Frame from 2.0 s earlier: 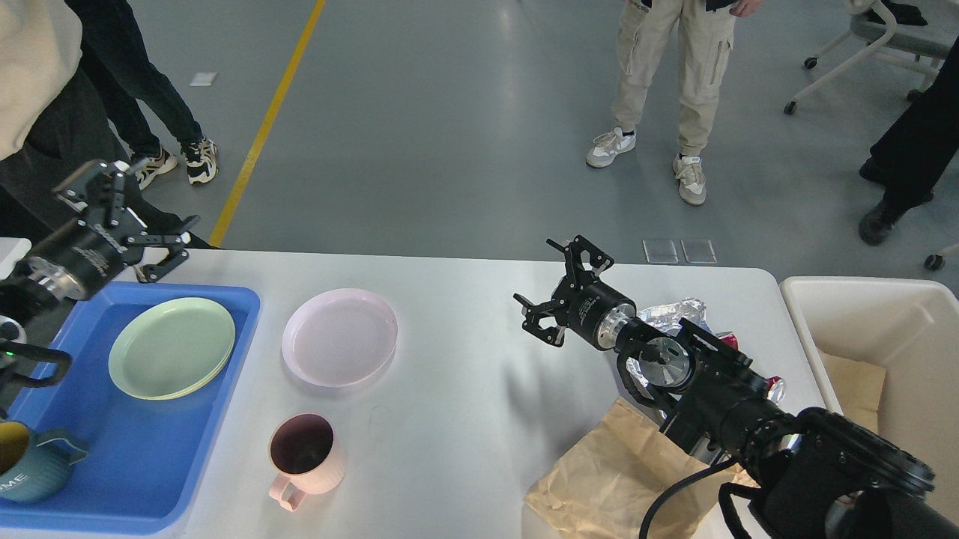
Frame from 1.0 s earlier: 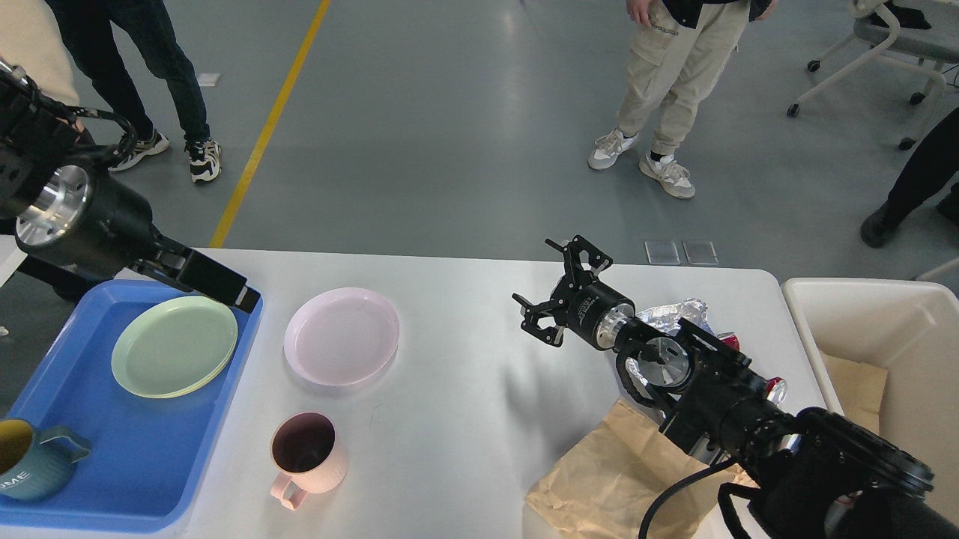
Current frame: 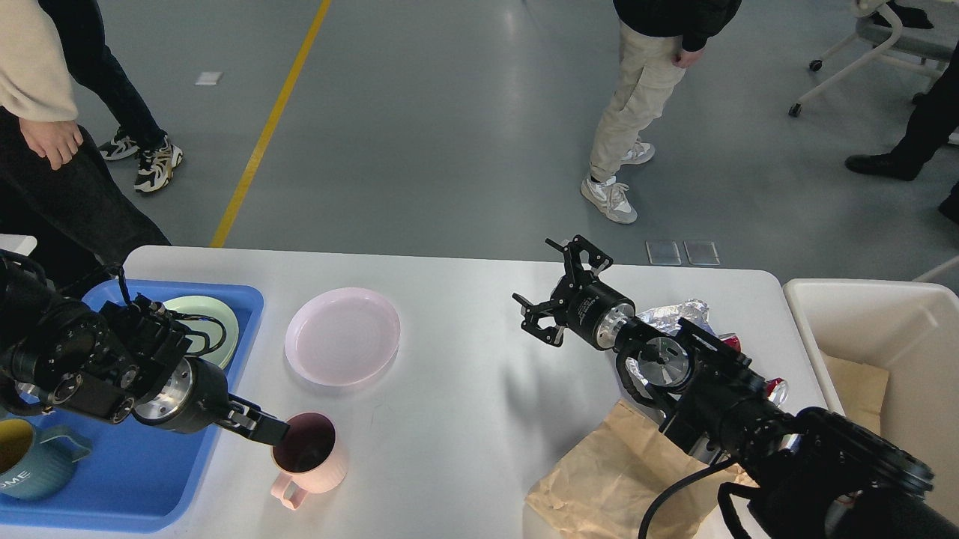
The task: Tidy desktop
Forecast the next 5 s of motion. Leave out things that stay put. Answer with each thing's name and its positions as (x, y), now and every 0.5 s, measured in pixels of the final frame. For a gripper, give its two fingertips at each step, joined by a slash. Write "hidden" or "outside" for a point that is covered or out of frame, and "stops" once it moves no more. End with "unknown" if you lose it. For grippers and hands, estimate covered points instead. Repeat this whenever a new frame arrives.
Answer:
pink mug: (309, 458) (309, 458) (300, 461) (221, 395) (100, 374) (108, 424) (132, 451) stops
robot's left gripper: (286, 424)/(245, 403) (302, 433)/(271, 419) (286, 441)/(286, 441) (221, 380)/(221, 380) (67, 335)/(67, 335) (78, 409)/(78, 409) (122, 442)/(104, 439) (138, 393)/(81, 388) (175, 86)/(108, 82) (301, 177)/(244, 167) (301, 275)/(250, 274)

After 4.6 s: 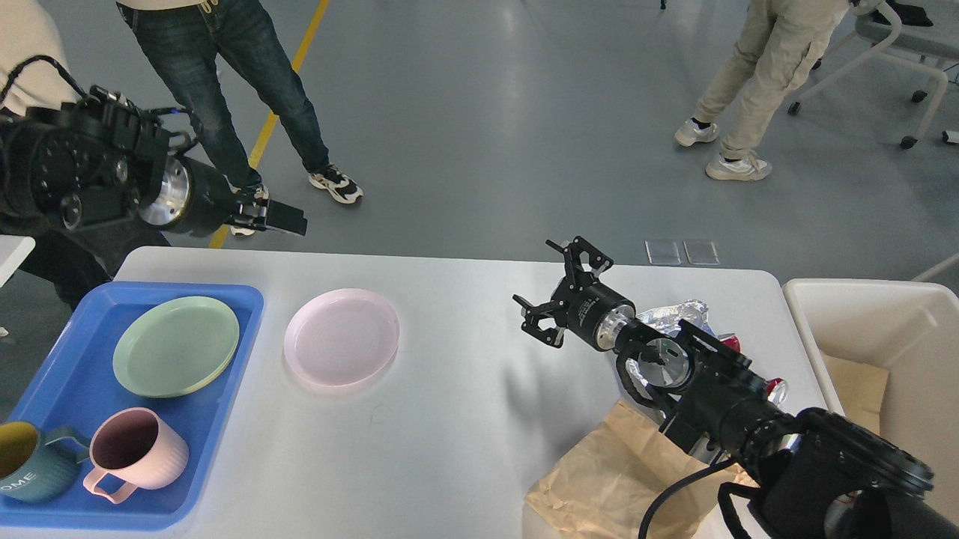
pink plate: (343, 337) (343, 337) (343, 337) (343, 337) (343, 337) (343, 337) (345, 336) (351, 337) (369, 345) (330, 264) (241, 117)
robot's left gripper: (303, 217)/(248, 210) (299, 278)/(248, 278) (314, 284)/(265, 290) (303, 320)/(257, 336) (305, 326)/(262, 341) (311, 343)/(276, 355) (306, 348)/(283, 356) (296, 354)/(296, 354) (307, 351)/(307, 351) (306, 304)/(306, 304) (189, 75)/(189, 75)

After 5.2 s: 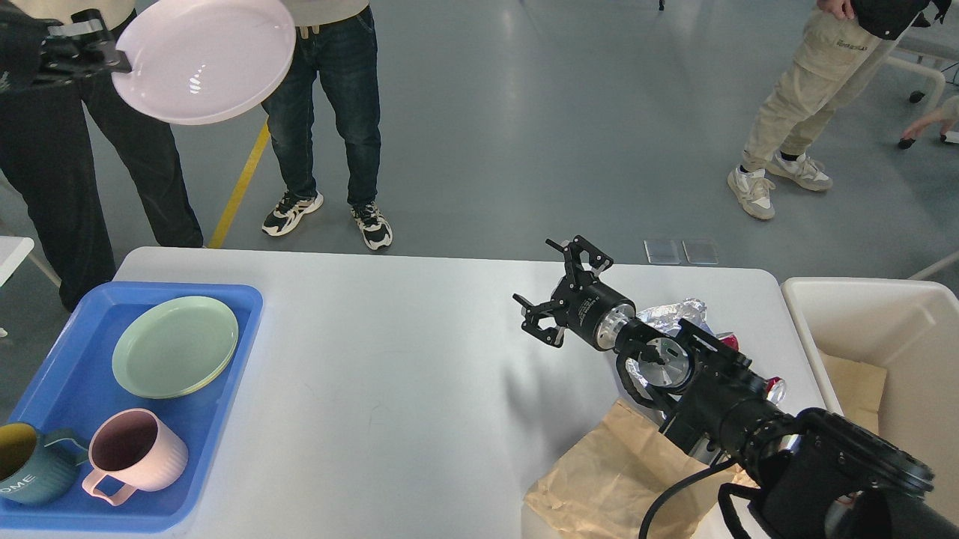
pink plate: (204, 55) (80, 232) (120, 308) (164, 331) (175, 340) stops
robot's left gripper: (117, 56)/(117, 56) outside (46, 319)/(46, 319) (100, 344)/(96, 346) (117, 323)/(75, 345) (29, 137)/(23, 191) outside/(124, 17) outside/(184, 41) (190, 125)/(246, 171) (207, 202)/(258, 243) (198, 201)/(252, 240)

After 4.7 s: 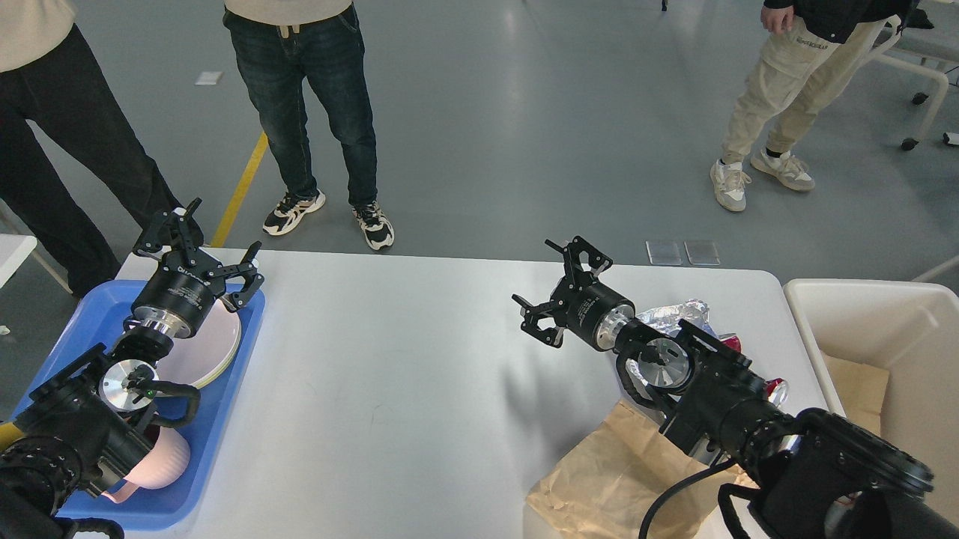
robot's right gripper: (542, 240)/(513, 290) (542, 240)/(513, 290) (542, 240)/(513, 290) (526, 219)/(494, 272) (596, 53)/(557, 116) (613, 73)/(577, 134) (618, 114)/(599, 176) (739, 159)/(815, 139) (828, 312)/(933, 287) (743, 263)/(830, 247) (691, 337)/(751, 321)

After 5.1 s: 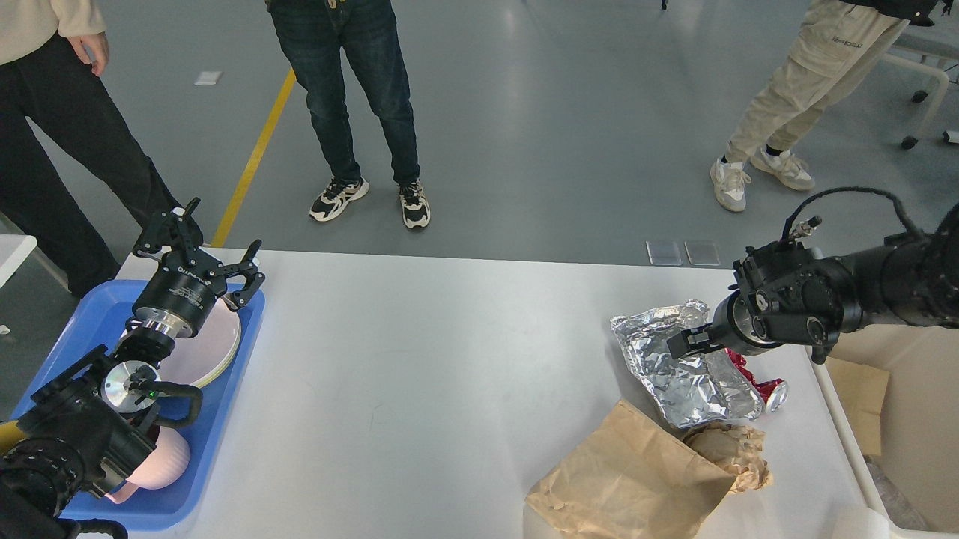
aluminum foil tray: (685, 364) (685, 364) (689, 356) (691, 338) (714, 293) (806, 220) (930, 145) hidden hidden (932, 446) (917, 496)
robot's right gripper: (684, 349)/(743, 334) (709, 366)/(734, 360) (716, 363)/(716, 363) (723, 348)/(723, 348) (750, 296)/(750, 296) (862, 222)/(862, 222) outside outside outside outside (938, 319)/outside

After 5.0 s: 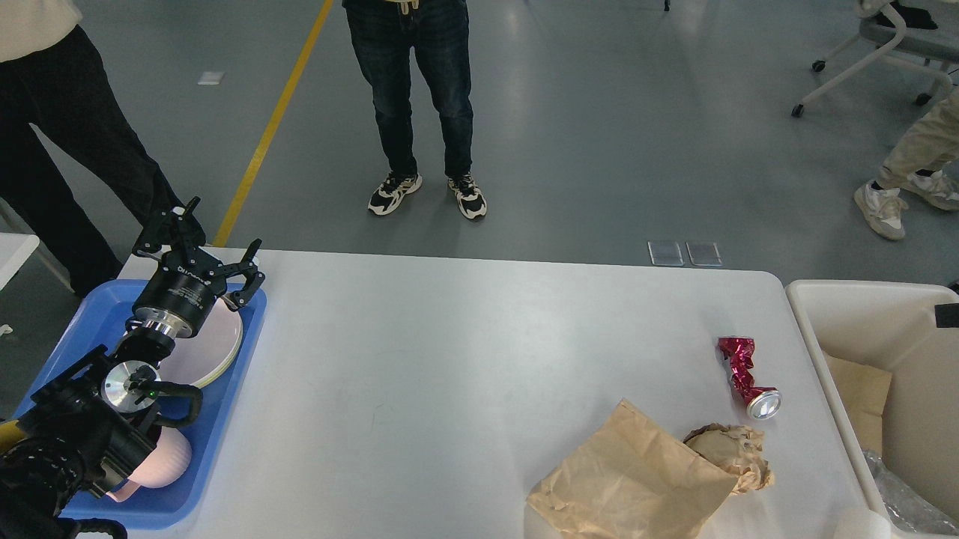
brown paper bag: (628, 482) (628, 482) (627, 483) (625, 484) (628, 475) (683, 410) (869, 213) hidden hidden (895, 461) (895, 461)
crumpled brown paper ball: (727, 455) (727, 455) (727, 455) (727, 455) (728, 454) (729, 436) (706, 386) stops
robot's right gripper: (934, 320)/outside (803, 244)/(893, 207) (703, 377)/(774, 354) (635, 471)/(683, 449) (649, 451)/(649, 451) (694, 368)/(694, 368) outside outside outside outside (883, 196)/outside

